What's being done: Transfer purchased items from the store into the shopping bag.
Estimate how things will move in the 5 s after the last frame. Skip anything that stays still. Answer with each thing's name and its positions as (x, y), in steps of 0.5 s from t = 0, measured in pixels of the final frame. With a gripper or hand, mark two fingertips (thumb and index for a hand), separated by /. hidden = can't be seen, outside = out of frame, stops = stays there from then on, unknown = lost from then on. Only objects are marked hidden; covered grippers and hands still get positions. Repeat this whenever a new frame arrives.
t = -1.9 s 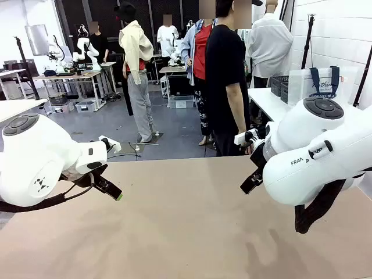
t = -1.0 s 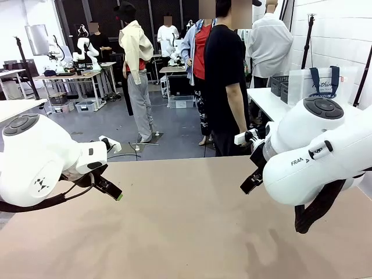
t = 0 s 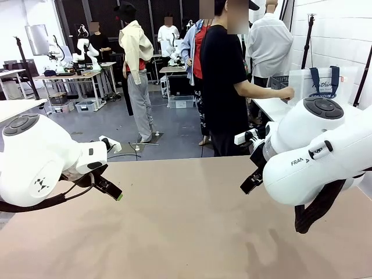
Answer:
translucent shopping bag with navy handles: (321, 91) (315, 90) (292, 91) (280, 93) (263, 106) (240, 125) (217, 143) (194, 162) (180, 173) stops
hand on the left: (291, 89)/(293, 95) (285, 87)/(286, 93) (264, 87)/(267, 96) (249, 90)/(254, 100) (232, 97)/(236, 106) (214, 108)/(214, 115) (197, 118)/(196, 127) (181, 129)/(178, 139) (181, 134)/(174, 144) (196, 137)/(186, 144) (190, 142)/(182, 149)
hand on the right: outside (255, 106)/(253, 112) (256, 103)/(259, 109) (250, 106)/(256, 113) (251, 121)/(252, 131) (247, 138)/(245, 151) (229, 147)/(230, 164) (210, 157)/(216, 176) (212, 154)/(218, 170) (237, 144)/(240, 151) (243, 147)/(246, 154)
robot's right gripper: (264, 178)/(244, 192) (264, 178)/(244, 192) (264, 178)/(244, 192) (264, 178)/(244, 192) (264, 178)/(244, 192) (264, 178)/(244, 192) (264, 178)/(244, 192) (264, 178)/(244, 192) (264, 178)/(244, 192) (264, 178)/(244, 192) (256, 178)/(237, 192)

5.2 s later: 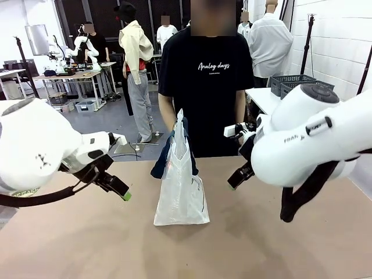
dark gray plastic basket: (307, 93) hidden (307, 93) (307, 93) (307, 93) (307, 93) (307, 93) (306, 91) (304, 86) (298, 82) (291, 87)
brown spiral notebook: hidden hidden (306, 91) (306, 91) (306, 91) (306, 91) (306, 91) (305, 90) (302, 84) (297, 79) (289, 84)
hand on the left: (181, 140)/(177, 150) (181, 145)/(176, 155) (206, 164)/(201, 172) (243, 147)/(236, 152) (254, 146)/(245, 149) (259, 147)/(249, 150) (263, 148)/(254, 151) (265, 148)/(257, 151) (260, 146)/(251, 150) (253, 142)/(246, 147) (252, 130)/(247, 136)
hand on the right: (242, 145)/(245, 154) (234, 125)/(237, 134) (226, 103)/(233, 119) outside (271, 88)/(270, 94) (277, 86)/(276, 94) (284, 85)/(282, 94) (288, 82)/(287, 93) (284, 78)/(282, 88) (275, 75)/(274, 87) (266, 78)/(264, 87)
robot's left gripper: (128, 198)/(110, 190) (125, 161)/(107, 156) (135, 128)/(117, 123) (137, 128)/(119, 123) (147, 127)/(125, 125) (151, 128)/(129, 126) (152, 128)/(129, 128) (152, 128)/(128, 128) (153, 128)/(130, 128) (173, 124)/(150, 124) (183, 131)/(160, 131)
robot's right gripper: (250, 175)/(230, 188) (244, 137)/(224, 146) (228, 104)/(207, 112) (226, 103)/(205, 111) (217, 115)/(195, 119) (208, 113)/(185, 117) (201, 119)/(179, 122) (199, 123)/(176, 127) (203, 128)/(180, 131) (205, 130)/(183, 133) (206, 130)/(183, 133)

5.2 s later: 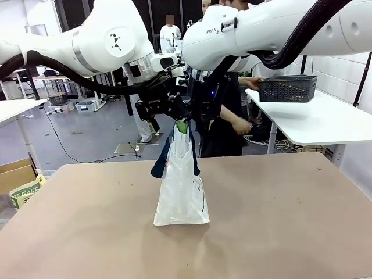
translucent shopping bag with navy handles: (180, 173) (180, 172) (180, 172) (178, 166) (176, 160) (178, 155) (179, 153) (179, 157) (181, 159) stops
dark gray plastic basket: (288, 89) (283, 105) (278, 121) (286, 137) (291, 159) (296, 172) (298, 178) stops
brown spiral notebook: (285, 86) (276, 99) (267, 112) (273, 127) (279, 151) (283, 165) (286, 173) (286, 171) (283, 151) (271, 137) (259, 136)
yellow utility knife: hidden hidden (270, 141) (276, 156) (276, 180) (280, 197) (284, 206) stops
hand on the left: (251, 126)/(248, 131) (249, 112)/(247, 124) (247, 99)/(246, 117) (254, 111)/(251, 129) (255, 128)/(253, 145) (254, 141)/(253, 158) (258, 142)/(256, 156) (266, 138)/(260, 147) (269, 128)/(267, 145) (256, 122)/(261, 139) (242, 124)/(245, 137)
hand on the right: (262, 79)/(260, 88) (257, 89)/(260, 96) (252, 99)/(260, 104) (262, 112)/(275, 119) (265, 126)/(278, 135) (266, 135)/(278, 144) (273, 143)/(284, 153) (286, 151)/(299, 161) (281, 135)/(293, 138) (282, 136)/(294, 143) (293, 172)/(307, 181)
robot's left gripper: (182, 131)/(159, 132) (178, 139)/(157, 138) (171, 143)/(162, 142) (152, 140)/(151, 140) (135, 141)/(134, 141) (129, 137)/(129, 137) (134, 135)/(133, 135) (136, 139)/(136, 139) (137, 142)/(137, 142) stops
robot's right gripper: (206, 130)/(183, 133) (202, 132)/(181, 134) (195, 136)/(186, 137) (197, 132)/(197, 132) (216, 132)/(215, 132) (231, 130)/(230, 130) (219, 126)/(219, 126) (219, 136)/(219, 136) (222, 135)/(222, 135) stops

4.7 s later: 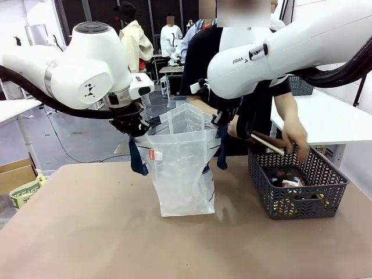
brown spiral notebook: (266, 138) (254, 135) (251, 133) (249, 132) (250, 128) (233, 106) (177, 90) (178, 115) (181, 153) (181, 186) (181, 187)
small tape roll in dispenser: (290, 184) (290, 184) (288, 180) (287, 176) (285, 172) (289, 164) (283, 131) (268, 122) (259, 119) hidden (198, 105)
small red and black stationery item: (280, 175) (280, 175) (276, 173) (272, 172) (270, 170) stops
hand on the left: (247, 129)/(251, 140) (238, 121)/(241, 135) (236, 122)/(235, 135) (235, 123)/(232, 135) (235, 120)/(233, 132) (219, 100)/(219, 113) (166, 77)/(154, 87) (164, 104)/(153, 118) (167, 124)/(156, 135) (171, 112)/(159, 120) (175, 82)/(169, 92)
hand on the right: (289, 151)/(302, 162) (295, 187)/(310, 195) (290, 178)/(301, 188) (285, 170)/(293, 181) (280, 165)/(290, 174) (286, 154)/(293, 157) (288, 124)/(294, 128) (274, 116)/(274, 120) (262, 111)/(260, 119) (257, 109)/(256, 120) outside

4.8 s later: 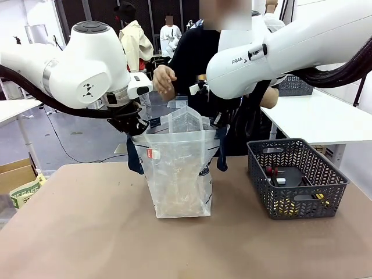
small tape roll in dispenser: (202, 78) (191, 145) (182, 200) (183, 203) stops
yellow utility knife: (284, 206) (284, 206) (284, 206) (284, 206) (284, 206) (284, 206) (285, 203) (286, 192) (283, 174) (250, 118) (196, 93)
white marker pen: hidden hidden hidden hidden hidden hidden hidden (282, 186) (281, 181) hidden (189, 98)
black-handled scissors: (303, 187) (303, 187) (303, 187) (303, 187) (303, 187) (303, 187) (303, 187) (302, 184) (300, 177) (284, 136) hidden
hand on the left: (175, 78)/(167, 90) (176, 87)/(171, 97) (179, 95)/(177, 104) (199, 102)/(195, 111) (246, 134)/(240, 140) (277, 169)/(271, 178) (283, 181)/(279, 191) (284, 178)/(279, 187) (279, 173)/(273, 181) (248, 115)/(243, 124) (199, 88)/(192, 102)
hand on the right: outside outside (170, 111)/(172, 123) (209, 109)/(212, 119) (265, 161)/(280, 170) (278, 178)/(293, 185) (287, 180)/(299, 185) (289, 178)/(302, 182) (292, 173)/(306, 174) (282, 130)/(291, 136) (248, 108)/(246, 112)

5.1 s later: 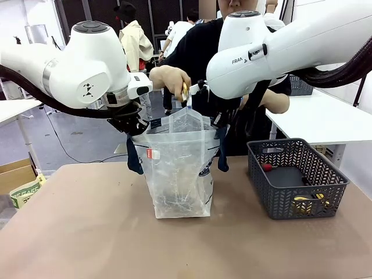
yellow-handled scissors: (309, 202) (309, 202) (309, 202) (309, 202) (309, 202) (309, 202) (309, 202) (305, 202) (302, 202) (303, 133) hidden
small red and black stationery item: (266, 167) (266, 167) (266, 167) (266, 167) (266, 167) (266, 167) (266, 167) hidden (264, 146) hidden (186, 92)
hand on the left: (189, 85)/(181, 100) (180, 83)/(173, 99) (171, 81)/(166, 99) (175, 85)/(170, 100) (187, 92)/(182, 102) (234, 129)/(228, 138) (280, 167)/(273, 175) (278, 170)/(271, 176) (274, 142)/(265, 148) (216, 115)/(212, 122) (188, 88)/(185, 98)
hand on the right: (239, 105)/(236, 109) (216, 97)/(212, 107) (193, 90)/(188, 104) (180, 95)/(176, 112) (173, 108)/(173, 125) (237, 145)/(245, 157) (302, 183)/(316, 188) (296, 187)/(311, 196) (294, 195)/(310, 200) (300, 122)/(310, 135) (222, 93)/(217, 99)

